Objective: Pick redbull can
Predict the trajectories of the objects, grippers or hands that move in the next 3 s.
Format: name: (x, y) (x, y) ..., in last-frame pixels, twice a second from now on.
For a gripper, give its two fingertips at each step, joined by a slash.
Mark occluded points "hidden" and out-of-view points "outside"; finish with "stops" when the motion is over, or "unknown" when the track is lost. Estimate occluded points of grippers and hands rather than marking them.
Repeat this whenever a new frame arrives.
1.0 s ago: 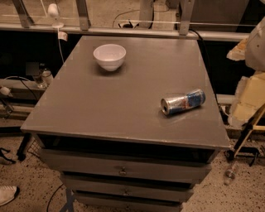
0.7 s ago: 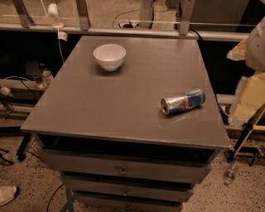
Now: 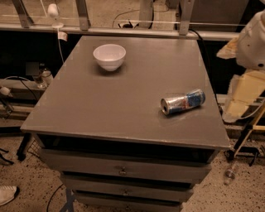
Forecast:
blue and silver Red Bull can: (183, 102) (183, 102) (183, 102) (183, 102) (183, 104) (185, 103) (189, 97)
robot gripper: (218, 56)/(228, 120) (193, 62)/(210, 117) (179, 71)/(199, 120) (174, 79)/(194, 125) (174, 89)/(188, 124) (176, 95)/(183, 118) (180, 89)/(185, 109)

